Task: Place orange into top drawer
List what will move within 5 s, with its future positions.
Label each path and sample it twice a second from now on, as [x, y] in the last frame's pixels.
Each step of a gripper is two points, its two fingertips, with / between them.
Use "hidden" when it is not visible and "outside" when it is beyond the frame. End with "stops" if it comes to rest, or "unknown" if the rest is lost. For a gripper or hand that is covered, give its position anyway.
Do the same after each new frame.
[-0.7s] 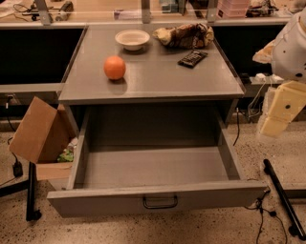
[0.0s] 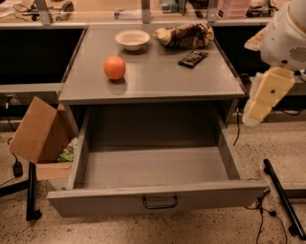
robot gripper with yellow fingers: [250, 122]/[246, 46] [216, 94]/[212, 32] [191, 83]/[189, 29] [171, 81]/[171, 32] [151, 79]/[153, 34] [136, 78]/[140, 39] [124, 79]/[130, 43] [115, 79]/[122, 49] [109, 76]/[115, 57] [113, 74]/[117, 54] [114, 76]/[118, 54]

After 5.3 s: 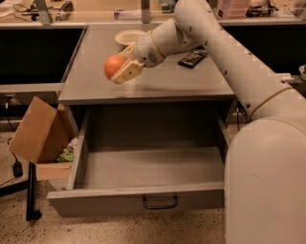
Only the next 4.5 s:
orange: [117, 68] [111, 91] [104, 115] [109, 126] [114, 137] [127, 148] [136, 150] [144, 150] [150, 152] [162, 159]
robot gripper with yellow fingers: [114, 81]/[117, 58] [110, 105]/[108, 81] [106, 129]/[99, 103] [111, 140]/[105, 115] [117, 150]/[111, 127] [127, 160]/[126, 140] [134, 163]/[135, 143] [140, 162]/[143, 142] [145, 163]/[149, 142] [150, 168]/[159, 129]

